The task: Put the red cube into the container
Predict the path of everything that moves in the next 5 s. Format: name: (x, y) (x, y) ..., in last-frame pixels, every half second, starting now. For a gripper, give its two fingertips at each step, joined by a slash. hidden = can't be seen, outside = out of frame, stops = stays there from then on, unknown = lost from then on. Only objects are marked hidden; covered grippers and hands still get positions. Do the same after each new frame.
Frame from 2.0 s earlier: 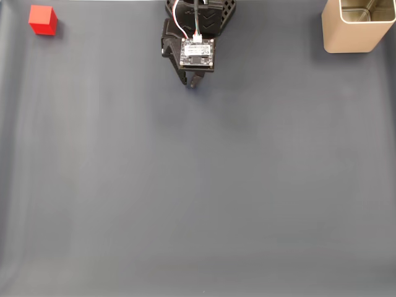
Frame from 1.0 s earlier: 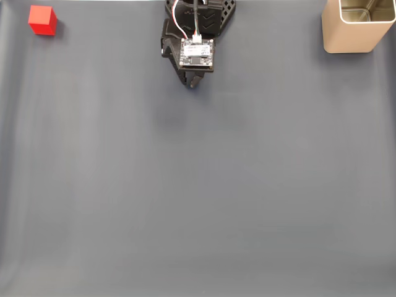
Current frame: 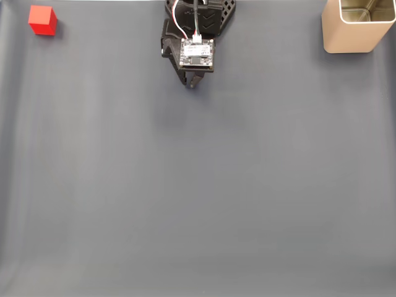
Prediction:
black robot gripper: (185, 84)/(192, 87) (185, 84)/(192, 87) (185, 84)/(192, 87) (185, 84)/(192, 87) (185, 84)/(192, 87) (178, 105)/(185, 108) (154, 108)/(163, 111) (87, 81)/(93, 88) (56, 28)/(57, 36) (47, 12)/(47, 28) (43, 4)/(43, 30)

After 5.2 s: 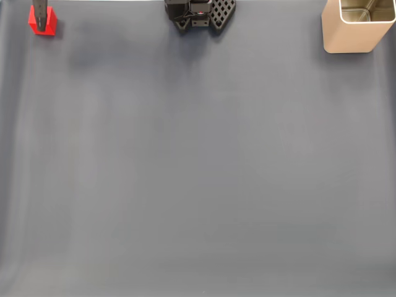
red cube: (43, 20) (43, 20) (43, 20) (43, 20) (42, 19) (52, 27) (106, 75) (160, 123) (275, 75) (338, 36) (365, 2)
black robot gripper: (42, 1)/(41, 31) (43, 7)/(42, 40) (45, 12)/(45, 47) (45, 15)/(46, 47) (45, 15)/(45, 40) (53, 24)/(54, 40) (99, 74)/(115, 85) (145, 125)/(175, 129) (265, 83)/(287, 71) (332, 45)/(345, 30) (363, 10)/(368, 0)

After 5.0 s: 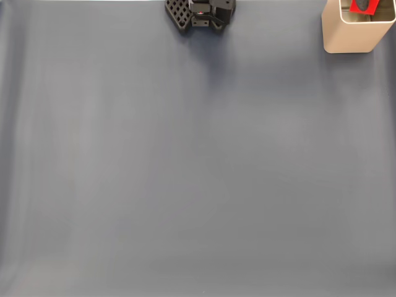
red cube: (365, 2) (369, 0) (371, 0) (364, 6) (355, 14) hidden hidden hidden hidden hidden hidden
black robot gripper: (363, 10)/(368, 0) (368, 4)/(372, 0) (371, 2)/(374, 0) outside outside outside outside outside (230, 96)/(240, 95) (203, 93)/(211, 94) (182, 88)/(189, 91)

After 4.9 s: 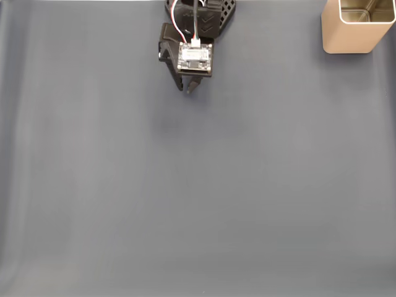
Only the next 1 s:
black robot gripper: (181, 90)/(188, 93) (184, 83)/(190, 85) (183, 83)/(189, 85)

